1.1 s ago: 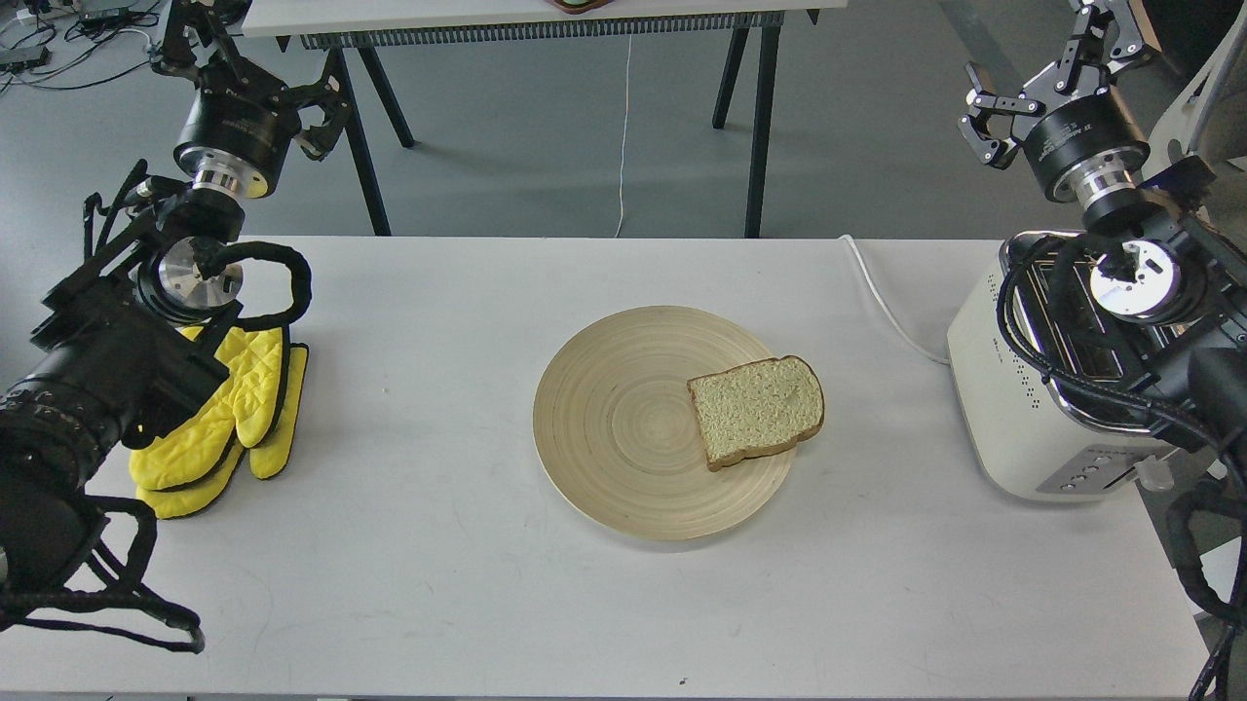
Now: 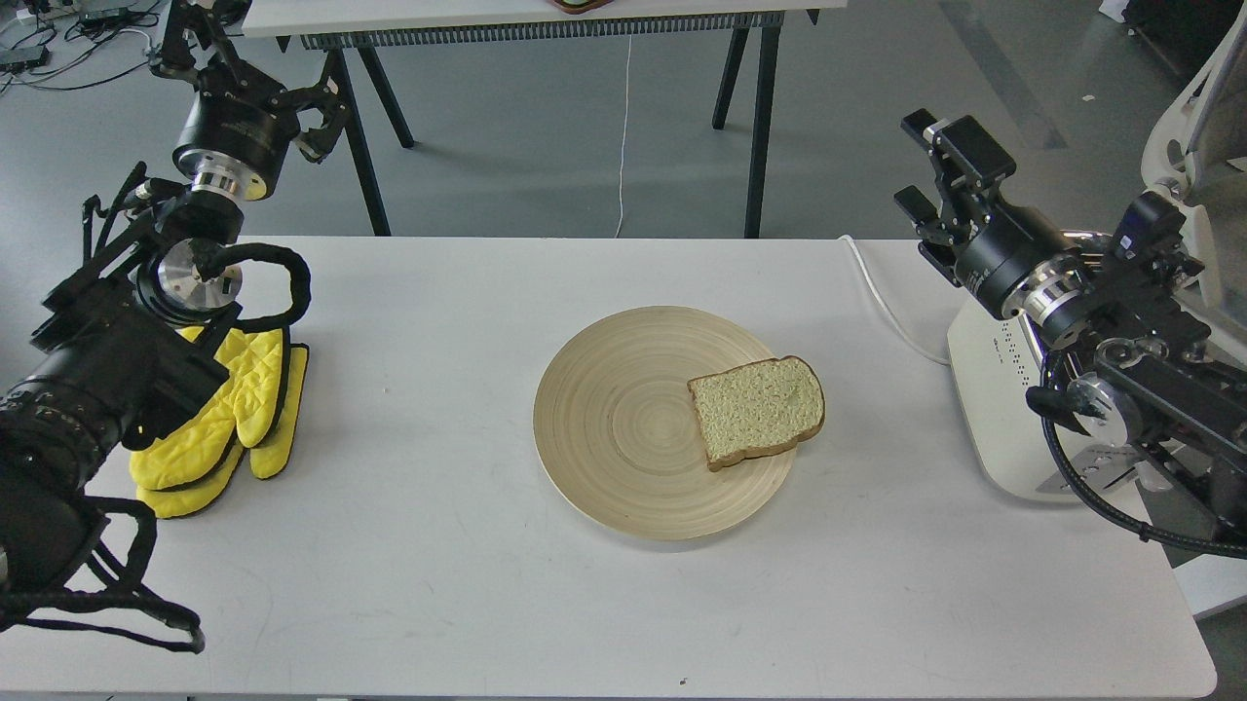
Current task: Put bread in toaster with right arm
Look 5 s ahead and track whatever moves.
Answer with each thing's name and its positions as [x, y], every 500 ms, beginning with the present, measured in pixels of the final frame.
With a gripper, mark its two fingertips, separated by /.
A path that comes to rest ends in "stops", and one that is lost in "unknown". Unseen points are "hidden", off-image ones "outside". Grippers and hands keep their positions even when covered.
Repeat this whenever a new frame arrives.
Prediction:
slice of bread: [756, 411] [756, 411] [756, 411] [759, 404] [836, 330] [1129, 195] [1160, 253] [1126, 298] [1072, 324] stops
robot's right gripper: [915, 124]/[908, 190] [835, 326]/[856, 362] [804, 382]/[823, 408] [809, 393]/[812, 398] [871, 300]/[874, 303] [1209, 146]/[1215, 148] [1238, 216]/[1245, 218] [1200, 258]/[1211, 261] [1134, 237]/[1197, 260] outside/[1092, 36] outside/[984, 41]

